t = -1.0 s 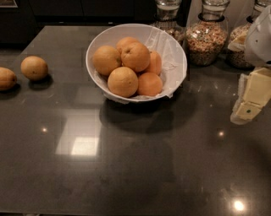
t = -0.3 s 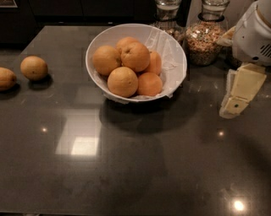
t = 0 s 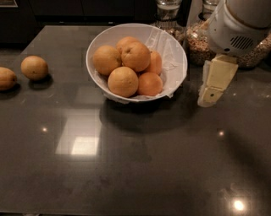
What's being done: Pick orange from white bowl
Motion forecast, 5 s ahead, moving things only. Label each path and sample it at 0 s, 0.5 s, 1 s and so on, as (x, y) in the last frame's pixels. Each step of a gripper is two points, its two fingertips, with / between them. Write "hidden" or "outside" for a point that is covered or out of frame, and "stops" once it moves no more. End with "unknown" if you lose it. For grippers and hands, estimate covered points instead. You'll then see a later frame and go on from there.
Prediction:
robot gripper: (204, 104)/(200, 32) (183, 89)/(176, 21) (172, 77)/(163, 11) (169, 76)/(162, 11) (159, 72)/(158, 9) (153, 66)/(153, 12) (147, 58)/(149, 16) (146, 60)/(146, 19) (143, 64)/(142, 31) (140, 64)/(139, 32) (135, 66)/(133, 35)

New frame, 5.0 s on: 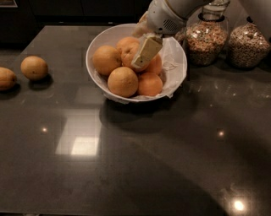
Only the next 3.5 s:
orange: (135, 57) (135, 57) (135, 57) (135, 57) (135, 57) (135, 57) (135, 57) (140, 52)
robot gripper: (135, 66)/(133, 35) (136, 67)/(134, 36) (136, 68)/(135, 39) (136, 70)/(135, 41) (135, 70)/(135, 41) (135, 69)/(136, 42) (135, 69)/(137, 43) (140, 65)/(141, 37)

